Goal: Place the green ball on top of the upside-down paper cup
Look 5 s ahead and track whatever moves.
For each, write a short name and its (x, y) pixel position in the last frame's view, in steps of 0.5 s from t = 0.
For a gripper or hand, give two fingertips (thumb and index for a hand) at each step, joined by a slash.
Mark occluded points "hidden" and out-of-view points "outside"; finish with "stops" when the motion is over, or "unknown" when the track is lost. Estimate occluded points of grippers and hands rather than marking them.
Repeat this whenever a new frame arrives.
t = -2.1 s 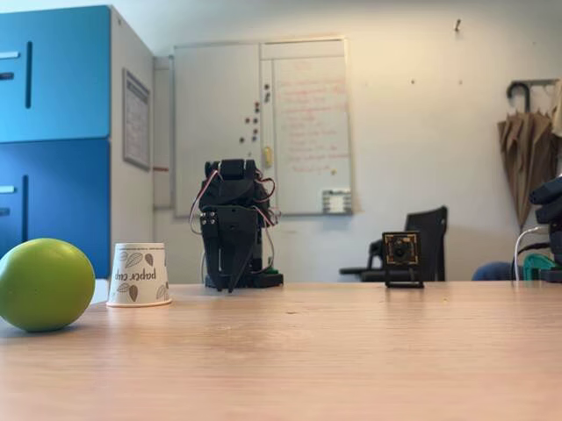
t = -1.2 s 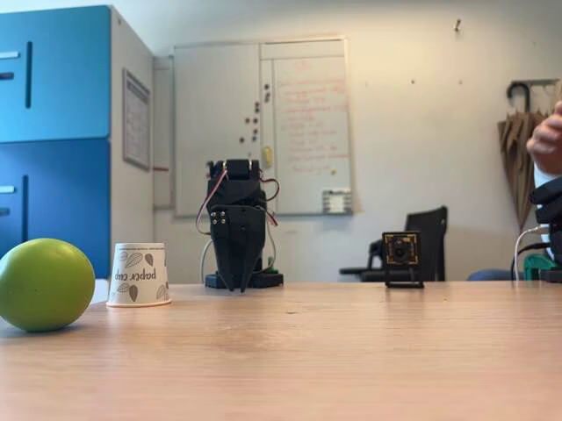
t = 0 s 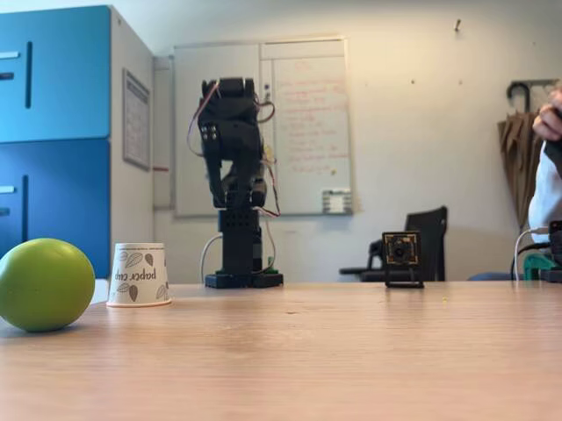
green ball: (45, 285) (45, 285) (45, 285) (45, 285) (45, 285) (45, 285) (45, 285) (43, 255) (60, 122) (102, 74) (134, 120)
human hand: (560, 130)/(554, 110) outside outside outside outside outside outside outside outside (559, 107)/(559, 89) (558, 115)/(560, 99)
gripper: (225, 190)/(224, 190) (198, 133)/(186, 133) (150, 147)/(120, 148) (128, 186)/(46, 187) (135, 230)/(38, 233) (102, 271)/(5, 272) (82, 299)/(7, 300) (75, 299)/(14, 300) (72, 147)/(10, 149) (120, 43)/(72, 48) (156, 121)/(119, 125)

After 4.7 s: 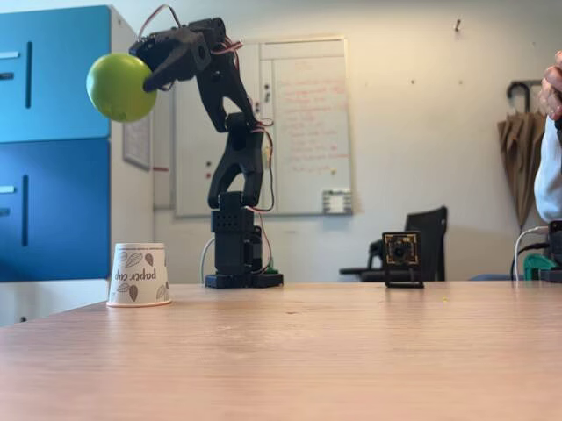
green ball: (121, 87) (142, 142) (158, 189) (152, 202) (140, 214) (137, 218) stops
human hand: (559, 107)/(559, 89) (558, 121)/(560, 105) (558, 131)/(560, 115) (559, 127)/(560, 110) (559, 129)/(560, 112) (559, 133)/(560, 118) (558, 146)/(557, 130) (557, 162)/(553, 144) (557, 180)/(551, 167) (554, 177)/(541, 175) outside
gripper: (135, 72)/(93, 77) (168, 158)/(132, 161) (179, 201)/(143, 203) (166, 222)/(128, 223) (159, 231)/(121, 232) (160, 224)/(115, 226) (146, 161)/(96, 166) (209, 112)/(200, 112) (237, 244)/(237, 244) (239, 288)/(239, 288) (240, 291)/(240, 291)

